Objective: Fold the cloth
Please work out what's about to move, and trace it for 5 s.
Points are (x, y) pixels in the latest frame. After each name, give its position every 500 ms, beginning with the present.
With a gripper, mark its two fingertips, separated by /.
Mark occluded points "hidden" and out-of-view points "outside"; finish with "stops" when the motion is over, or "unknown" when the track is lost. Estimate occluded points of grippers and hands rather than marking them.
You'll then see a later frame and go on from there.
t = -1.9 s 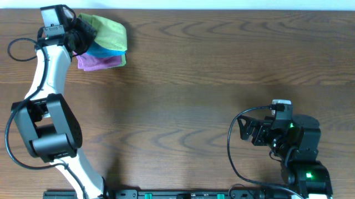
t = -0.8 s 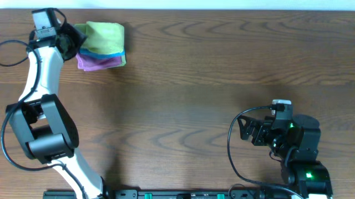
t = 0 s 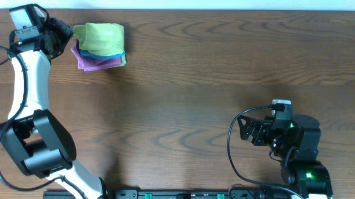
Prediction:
robot's left gripper: (66, 33)/(69, 28) (89, 17)/(90, 17) (97, 31)/(97, 31) (97, 34)/(97, 33) (91, 26)/(91, 25) (81, 28)/(85, 25) (72, 44)/(94, 27) (75, 55)/(99, 42) (72, 52)/(99, 42) (72, 76)/(99, 67) (82, 118)/(108, 110)

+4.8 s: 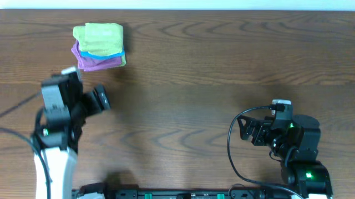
robot's left gripper: (77, 100)/(104, 91) (85, 131)/(111, 123) (88, 145)/(114, 138) (89, 146)/(116, 142) stops
robot's right gripper: (239, 116)/(263, 118) (239, 117)/(263, 118) (239, 117)/(263, 118) (239, 117)/(263, 118) (239, 117)/(263, 118) (239, 117)/(263, 118) (243, 123)/(270, 124) (241, 137)/(269, 133) stops

